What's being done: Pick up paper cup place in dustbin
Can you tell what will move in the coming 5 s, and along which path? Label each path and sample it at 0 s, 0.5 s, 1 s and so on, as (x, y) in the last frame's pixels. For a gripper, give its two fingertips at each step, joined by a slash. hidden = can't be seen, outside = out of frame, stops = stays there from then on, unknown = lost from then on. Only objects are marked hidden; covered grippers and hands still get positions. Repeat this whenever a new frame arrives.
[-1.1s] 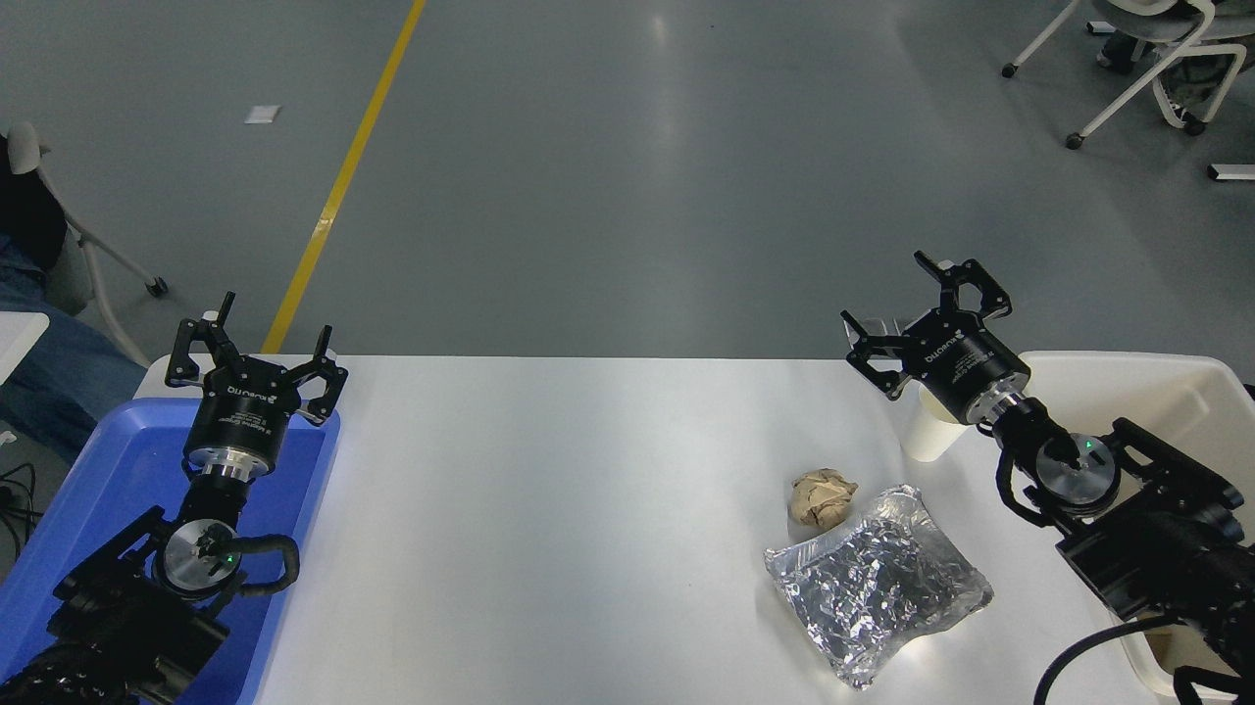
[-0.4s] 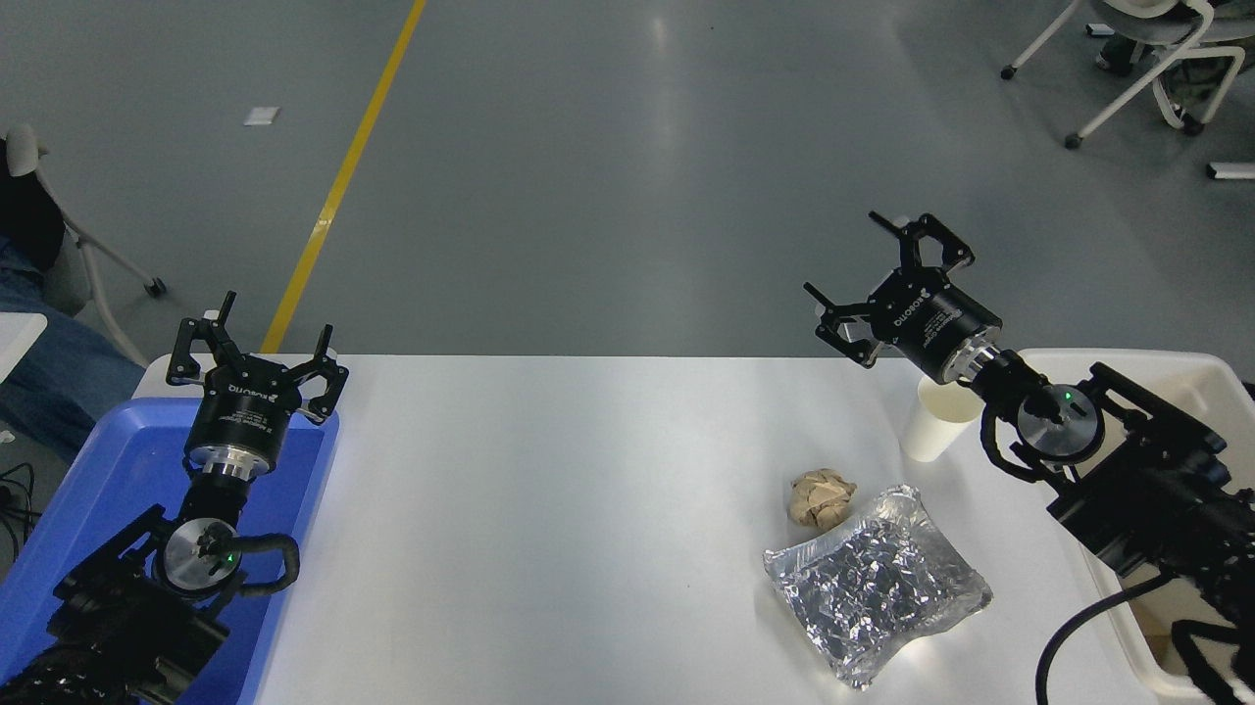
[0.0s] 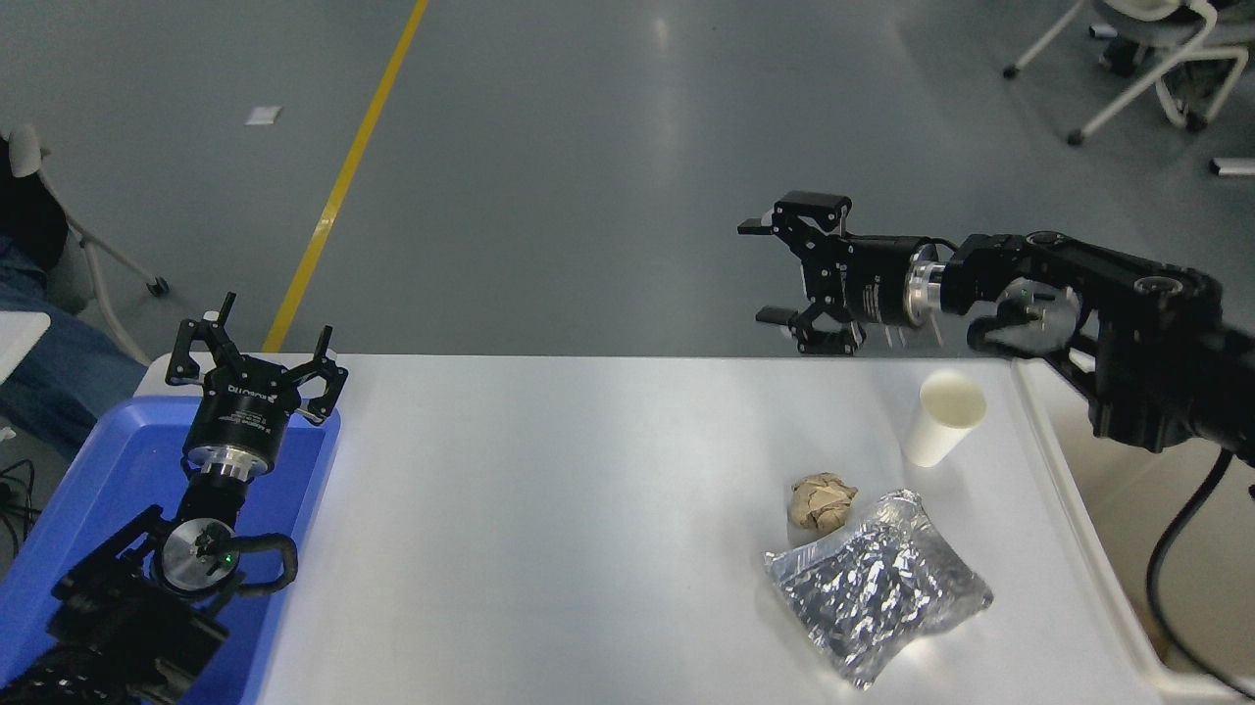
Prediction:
white paper cup: (943, 417) (943, 417) (943, 417) (943, 417) (943, 417) (943, 417) (943, 417) (941, 416) (933, 407) (923, 363) (931, 282)
robot's right gripper: (739, 243)/(759, 321) (804, 404)/(892, 415) (856, 415)/(964, 418) (856, 421)/(967, 422) (878, 429)/(984, 426) (1010, 387)/(1106, 377) (969, 397)/(1051, 401) (978, 406)/(982, 407) (961, 413)/(961, 413) (961, 354)/(961, 354) (975, 257)/(975, 257)

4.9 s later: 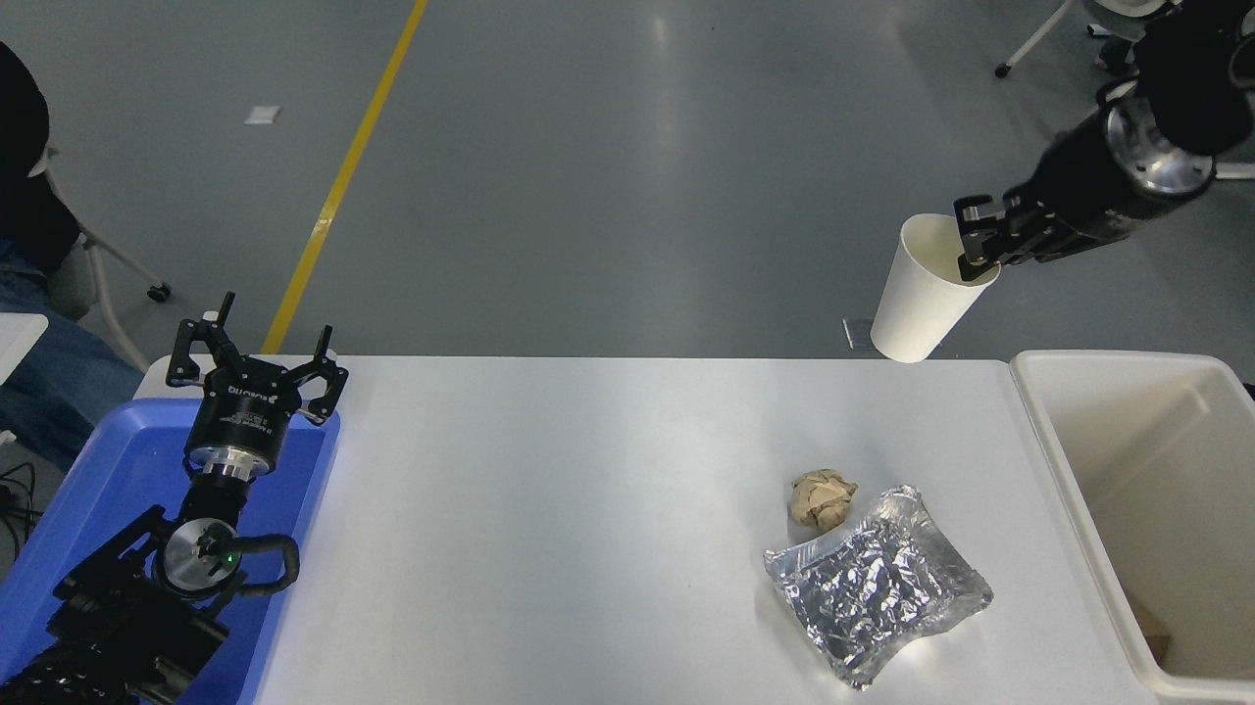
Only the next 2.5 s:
white paper cup: (929, 288) (994, 259) (1118, 287) (1225, 373) (1188, 488) hidden
robot's right gripper: (975, 266)/(975, 266) (996, 242)/(996, 242) outside outside (1208, 479)/outside (1177, 425)/outside

